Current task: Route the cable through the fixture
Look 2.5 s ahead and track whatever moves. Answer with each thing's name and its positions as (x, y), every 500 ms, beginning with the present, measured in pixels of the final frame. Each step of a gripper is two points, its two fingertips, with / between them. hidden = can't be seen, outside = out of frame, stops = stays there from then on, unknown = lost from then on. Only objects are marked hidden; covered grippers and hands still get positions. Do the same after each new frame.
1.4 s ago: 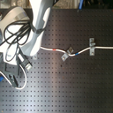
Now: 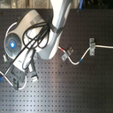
white cable with red and blue marks: (46, 46) (45, 47) (44, 48) (44, 48) (44, 49) (43, 50)
robot gripper: (23, 45)/(26, 43) (20, 44)/(22, 42) (18, 43)/(20, 41) (18, 42)/(19, 40) (18, 41)/(19, 38) (18, 40)/(19, 37)

